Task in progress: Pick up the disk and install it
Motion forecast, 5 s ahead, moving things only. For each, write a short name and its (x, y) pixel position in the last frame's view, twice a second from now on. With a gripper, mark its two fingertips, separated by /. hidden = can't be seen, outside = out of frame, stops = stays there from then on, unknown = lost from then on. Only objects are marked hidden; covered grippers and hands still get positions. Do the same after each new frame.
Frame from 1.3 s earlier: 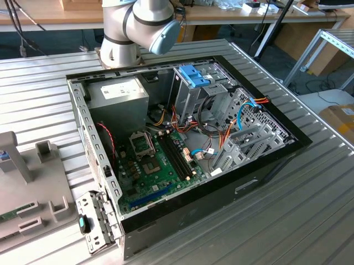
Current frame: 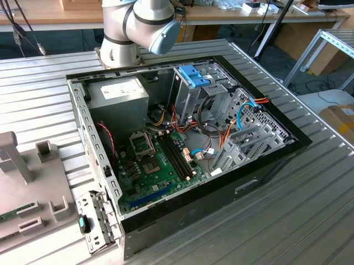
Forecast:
hard disk in blue caddy: hidden hidden hidden hidden hidden hidden (6, 58) (7, 55) (10, 51) (12, 47) (15, 45)

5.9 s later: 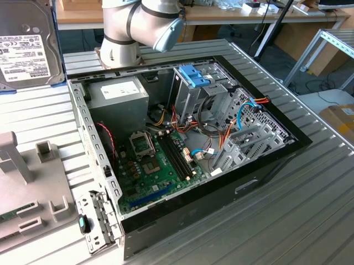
hard disk in blue caddy: (25, 43) (29, 43) (31, 42) (33, 42) (39, 41) (45, 41) (57, 40) (65, 39) (72, 39) (81, 38) (94, 37)
gripper: outside outside outside outside (6, 6)/(9, 16) (18, 6)/(21, 16) (33, 5)/(37, 15) (40, 5)/(44, 15) (49, 5)/(53, 15) (60, 5)/(65, 14) (78, 4)/(83, 13)

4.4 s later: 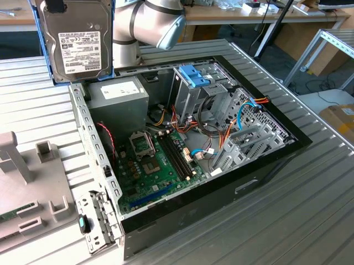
hard disk in blue caddy: (78, 39) (92, 38) (105, 37) (117, 36) (125, 36) (128, 37) (131, 39) (135, 40) (138, 41) (139, 42) (141, 43)
gripper: (57, 5)/(62, 14) (72, 4)/(77, 14) (90, 4)/(95, 13) (102, 4)/(108, 12) (109, 5)/(115, 14) (113, 6)/(119, 15) (117, 8)/(123, 16) (121, 9)/(127, 18) (125, 10)/(131, 19) stops

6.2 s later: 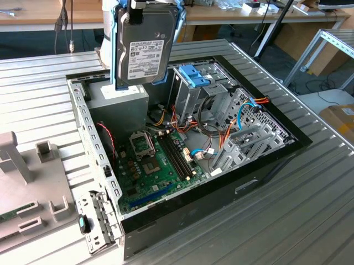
hard disk in blue caddy: (143, 46) (144, 47) (144, 47) (144, 47) (145, 48) (148, 51) (150, 52) (150, 52) (151, 53) (153, 55) (155, 56)
gripper: (130, 15)/(137, 25) (130, 16)/(137, 25) (130, 16)/(137, 25) (130, 16)/(137, 25) (131, 17)/(138, 26) (136, 21)/(143, 31) (136, 21)/(144, 31) (136, 21)/(144, 31) (137, 21)/(145, 31) (141, 24)/(149, 34) (142, 25)/(150, 34)

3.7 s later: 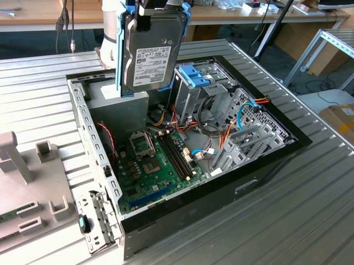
hard disk in blue caddy: (150, 52) (152, 54) (153, 55) (155, 56) (155, 57) (158, 59) (163, 62) (165, 66) stops
gripper: (136, 21)/(144, 31) (138, 22)/(146, 32) (141, 24)/(149, 34) (142, 25)/(150, 35) (143, 25)/(150, 35) (145, 27)/(153, 37) (149, 30)/(157, 41) (154, 35)/(163, 46) stops

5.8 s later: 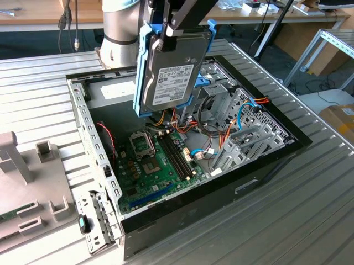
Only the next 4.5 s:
hard disk in blue caddy: (171, 71) (177, 71) (183, 71) (189, 70) (195, 71) (199, 77) (204, 82) (208, 87) (212, 92) (214, 96)
gripper: (160, 39)/(169, 50) (165, 39)/(174, 50) (171, 40)/(180, 51) (179, 40)/(188, 51) (186, 40)/(196, 50) (188, 42)/(198, 52) (191, 45)/(201, 56) (198, 54)/(209, 66) (205, 61)/(216, 74) (210, 68)/(222, 81)

